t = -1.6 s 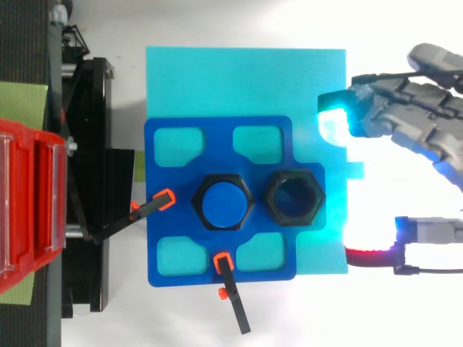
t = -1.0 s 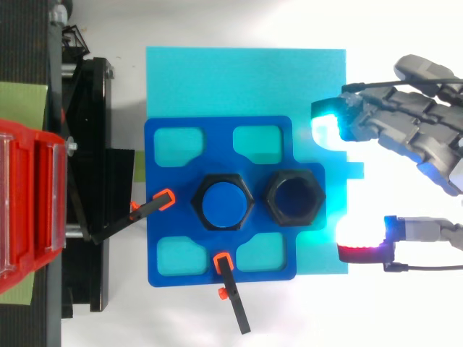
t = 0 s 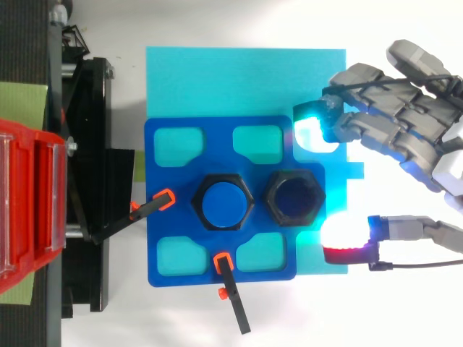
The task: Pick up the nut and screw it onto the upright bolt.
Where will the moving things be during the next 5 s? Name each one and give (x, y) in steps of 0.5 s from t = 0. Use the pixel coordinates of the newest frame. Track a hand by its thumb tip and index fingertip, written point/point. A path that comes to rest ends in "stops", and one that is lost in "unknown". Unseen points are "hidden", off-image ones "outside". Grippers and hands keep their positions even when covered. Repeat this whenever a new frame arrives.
black hex nut: (295, 197) (295, 197) (295, 197) (295, 197) (295, 197) (295, 199) (296, 204) (297, 212) (296, 223) (305, 233) (323, 231)
five-fingered robot hand: (333, 224)/(310, 143) (329, 228)/(306, 148) (324, 232)/(302, 153) (319, 234)/(297, 156) (315, 235)/(295, 159) (313, 234)/(294, 163) (314, 236)/(297, 167) (316, 242)/(297, 175) (318, 249)/(292, 186) (330, 259)/(302, 195) (349, 261)/(319, 190)

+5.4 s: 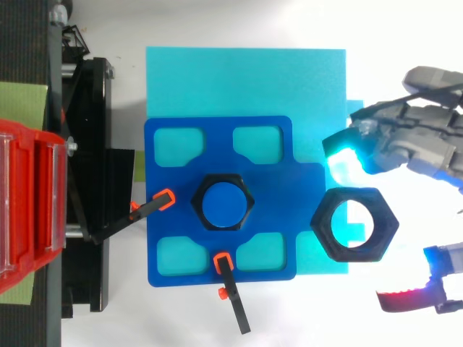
black hex nut: (354, 224) (335, 214) (284, 184) (258, 175) (248, 180) (241, 191) (238, 208) (232, 214) (226, 205) stops
five-fingered robot hand: (385, 261)/(346, 177) (378, 262)/(324, 150) (324, 228)/(277, 127) (295, 214)/(252, 122) (284, 217)/(241, 132) (277, 225)/(233, 144) (275, 241)/(229, 161) (268, 246)/(223, 167) (260, 236)/(217, 159) stops

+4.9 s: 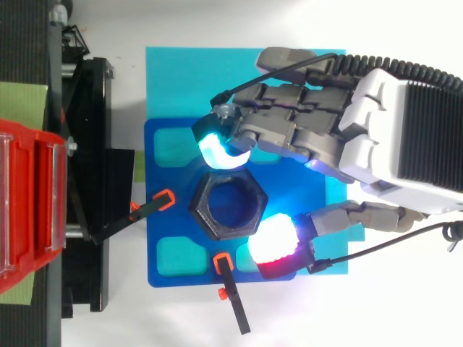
five-fingered robot hand: (262, 236)/(221, 160) (261, 237)/(220, 161) (261, 237)/(220, 162) (261, 237)/(220, 163) (262, 243)/(218, 160) (264, 241)/(197, 156) (264, 247)/(182, 162) (262, 266)/(176, 184) (259, 285)/(170, 205) (262, 281)/(176, 205) (265, 271)/(185, 199)

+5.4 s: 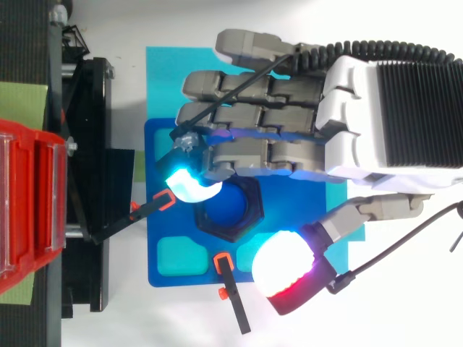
five-fingered robot hand: (268, 263)/(192, 194) (272, 248)/(202, 181) (285, 220)/(243, 164) (291, 215)/(253, 162) (296, 220)/(221, 158) (283, 241)/(196, 178) (265, 266)/(175, 203) (259, 269)/(171, 209) (264, 249)/(189, 194) (271, 216)/(221, 168) (277, 199)/(208, 149)

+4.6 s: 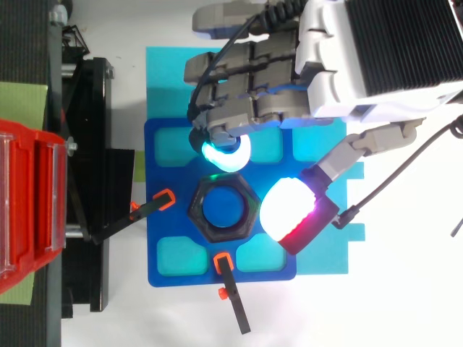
five-fingered robot hand: (273, 209)/(228, 163) (279, 197)/(203, 145) (271, 211)/(179, 156) (256, 247)/(169, 193) (258, 246)/(186, 195) (261, 226)/(207, 177) (264, 207)/(228, 160) (269, 188)/(229, 138) (272, 189)/(194, 129) (268, 215)/(168, 153) (265, 241)/(172, 181)

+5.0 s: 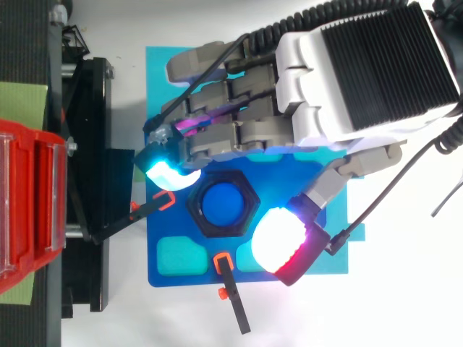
five-fingered robot hand: (265, 241)/(172, 181) (267, 233)/(193, 175) (271, 219)/(224, 160) (284, 191)/(219, 135) (292, 185)/(203, 129) (277, 221)/(177, 163) (269, 238)/(177, 182) (274, 226)/(195, 174) (281, 207)/(217, 157) (287, 188)/(240, 141) (295, 171)/(228, 121)

